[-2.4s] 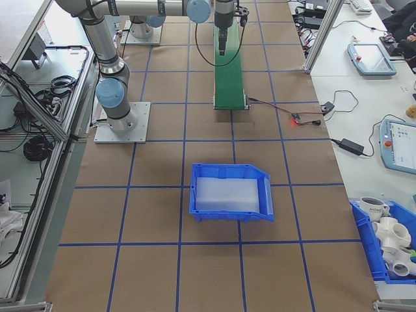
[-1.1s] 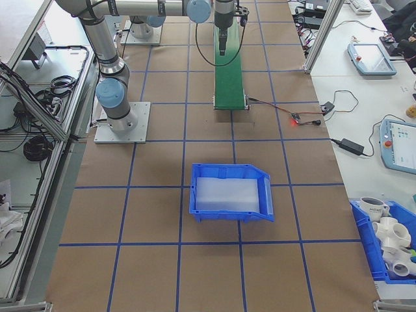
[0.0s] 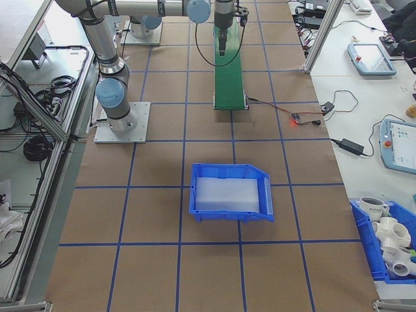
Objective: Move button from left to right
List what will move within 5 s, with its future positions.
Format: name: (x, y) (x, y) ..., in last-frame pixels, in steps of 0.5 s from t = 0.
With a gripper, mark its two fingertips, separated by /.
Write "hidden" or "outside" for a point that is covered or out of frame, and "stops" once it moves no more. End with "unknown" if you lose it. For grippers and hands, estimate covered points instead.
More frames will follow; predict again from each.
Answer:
robot's left gripper: outside outside (225, 8)/(225, 8) (226, 18)/(226, 18) (226, 20)/(228, 21) (225, 20)/(228, 21) (220, 18)/(233, 21) (220, 17)/(233, 20) (221, 14)/(234, 17) (224, 0)/(235, 6) outside
robot's right gripper: (224, 43)/(223, 56) (224, 43)/(223, 56) (224, 43)/(223, 56) (224, 43)/(223, 56) (224, 43)/(223, 56) (224, 43)/(223, 56) (224, 44)/(223, 56) (224, 44)/(223, 56) (223, 44)/(222, 56) (221, 52)/(220, 64) (224, 69)/(224, 80)

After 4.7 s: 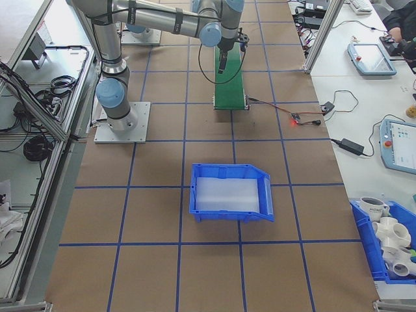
green push button: hidden hidden hidden hidden hidden hidden hidden (230, 83) (235, 88) (241, 93) (241, 119)
robot's right gripper: (221, 61)/(220, 73) (227, 71)/(227, 83) (233, 67)/(231, 82) (232, 67)/(231, 82) (232, 67)/(230, 82) (231, 62)/(229, 78) (230, 65)/(227, 78) (227, 81)/(227, 83) (235, 83)/(235, 84) (242, 93)/(243, 94) (241, 117)/(242, 118)

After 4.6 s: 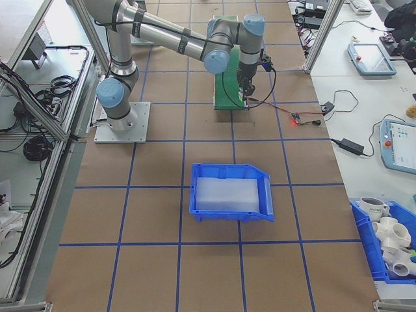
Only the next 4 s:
green push button: (242, 94) (241, 124) (240, 154) (234, 177) (225, 196) stops
robot's right gripper: (243, 97)/(243, 98) (240, 122)/(241, 123) (240, 160)/(242, 161) (231, 190)/(234, 191) (214, 196)/(234, 202) (212, 190)/(233, 196) (200, 155)/(219, 168) (203, 114)/(218, 129) (210, 71)/(219, 86)

